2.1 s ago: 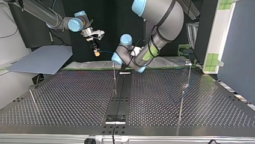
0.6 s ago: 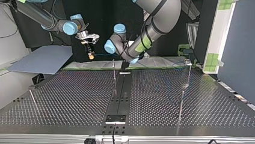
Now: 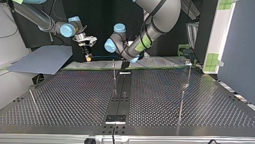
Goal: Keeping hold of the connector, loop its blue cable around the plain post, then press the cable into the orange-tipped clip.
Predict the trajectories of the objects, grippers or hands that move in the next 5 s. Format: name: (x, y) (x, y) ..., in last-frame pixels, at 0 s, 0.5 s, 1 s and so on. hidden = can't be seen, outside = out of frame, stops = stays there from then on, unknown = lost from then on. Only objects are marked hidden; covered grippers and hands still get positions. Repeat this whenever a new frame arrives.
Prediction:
blue cable with connector: (153, 72) (153, 73) (152, 74) (152, 75) (152, 75) (152, 76) (152, 77) (151, 78) stops
robot's left gripper: (122, 59) (121, 61) (120, 64) (121, 65) (121, 65) (122, 67) (123, 70) (124, 73) stops
robot's right gripper: (90, 58) (89, 59) (89, 59) (89, 60) (89, 59) (88, 60) (88, 63) (86, 66) (84, 68) stops

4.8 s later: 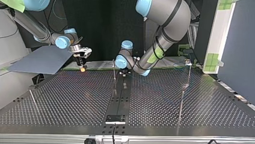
robot's left gripper: (124, 75) (126, 71) (121, 68) (121, 57) (119, 57) (119, 57) (118, 57) (118, 57) (118, 57) (118, 57) (118, 54)

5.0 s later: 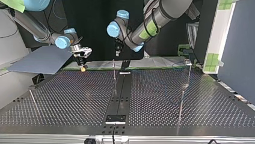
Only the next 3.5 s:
robot's left gripper: (118, 54) (118, 53) (121, 52) (125, 49) stops

